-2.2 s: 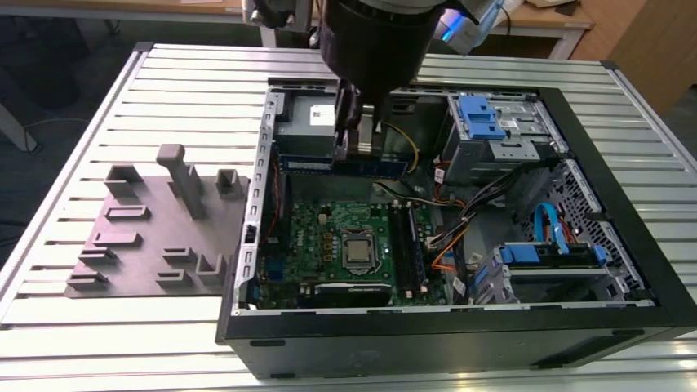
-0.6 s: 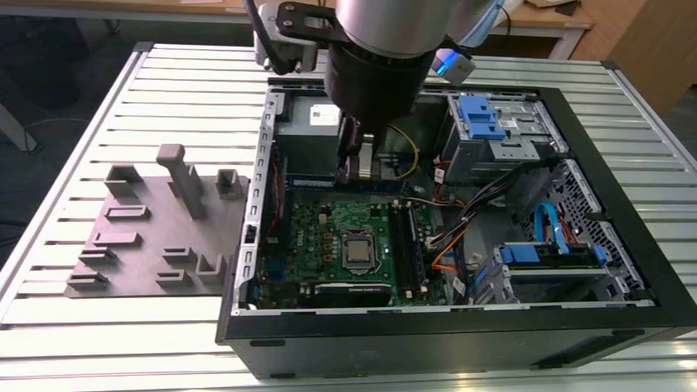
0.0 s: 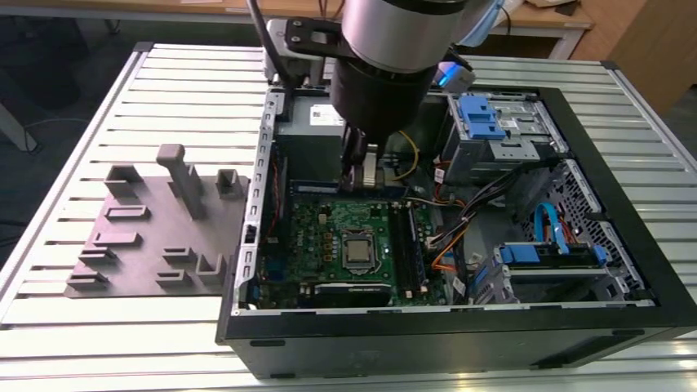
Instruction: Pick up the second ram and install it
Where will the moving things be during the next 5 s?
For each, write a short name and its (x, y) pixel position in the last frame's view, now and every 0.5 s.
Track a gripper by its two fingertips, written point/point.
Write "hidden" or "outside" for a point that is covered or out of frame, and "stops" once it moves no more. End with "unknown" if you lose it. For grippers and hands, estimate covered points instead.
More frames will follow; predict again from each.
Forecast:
blue RAM stick: (348, 191) (356, 195) (360, 200) (363, 205) (364, 209) (365, 213) (365, 217) (367, 220) (370, 221) (375, 222) (377, 222)
gripper: (348, 186)/(348, 189) (354, 191)/(355, 194) (361, 196)/(361, 199) (363, 201)/(363, 204) (363, 206)/(363, 209) (364, 210)/(364, 213) (365, 215)/(365, 217) (366, 217)/(366, 219) (371, 217)/(371, 220) (378, 218)/(378, 220) (378, 218)/(378, 220)

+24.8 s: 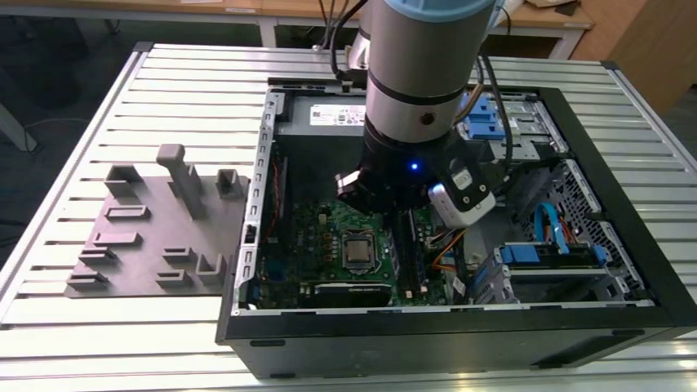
blue RAM stick: (388, 223) (388, 223) (388, 223) (389, 223) (390, 224) (394, 225) (398, 227) (401, 229) (402, 233) (404, 236) (405, 238)
gripper: (391, 220)/(388, 220) (391, 221)/(388, 221) (391, 221)/(388, 221) (392, 221)/(389, 221) (392, 222)/(389, 221) (393, 221)/(390, 221) (398, 223)/(395, 223) (401, 224)/(398, 224) (402, 227)/(399, 227) stops

